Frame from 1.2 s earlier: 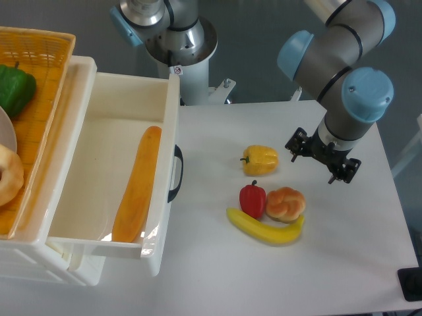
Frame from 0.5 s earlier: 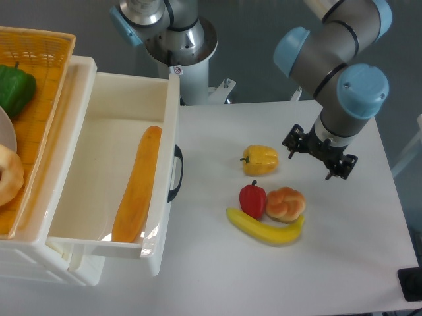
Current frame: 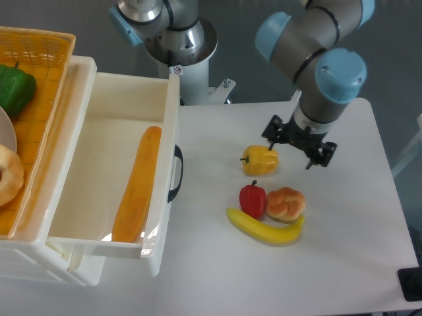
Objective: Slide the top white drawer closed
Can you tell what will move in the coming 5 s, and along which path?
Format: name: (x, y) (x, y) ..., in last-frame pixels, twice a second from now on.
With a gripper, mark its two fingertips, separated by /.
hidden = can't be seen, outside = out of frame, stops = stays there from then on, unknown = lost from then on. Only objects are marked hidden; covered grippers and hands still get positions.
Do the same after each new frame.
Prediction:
top white drawer with black handle: (115, 169) (115, 169) (115, 169) (115, 169) (112, 169) (100, 170) (84, 170) (62, 169) (46, 168) (39, 168) (34, 168)
long orange baguette: (138, 185) (138, 185) (138, 185) (138, 185) (135, 186) (121, 187) (103, 186) (79, 186) hidden hidden hidden
gripper: (308, 162)/(274, 145) (256, 171)/(241, 167) (216, 163)/(216, 163) (192, 169)/(192, 169) (184, 171)/(184, 171) (171, 172)/(171, 172) (154, 171)/(154, 171) (132, 170)/(132, 170) (115, 172)/(115, 172) (110, 173)/(110, 173) (102, 177)/(102, 177)

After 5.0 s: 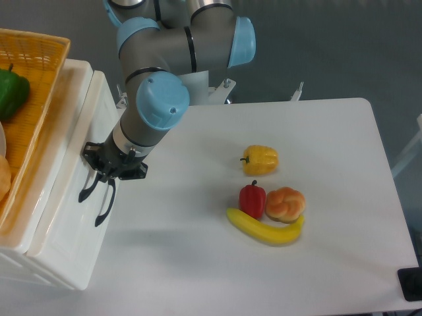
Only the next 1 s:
gripper: (102, 177)/(102, 177) (135, 192)/(118, 186) (221, 188)/(181, 180)

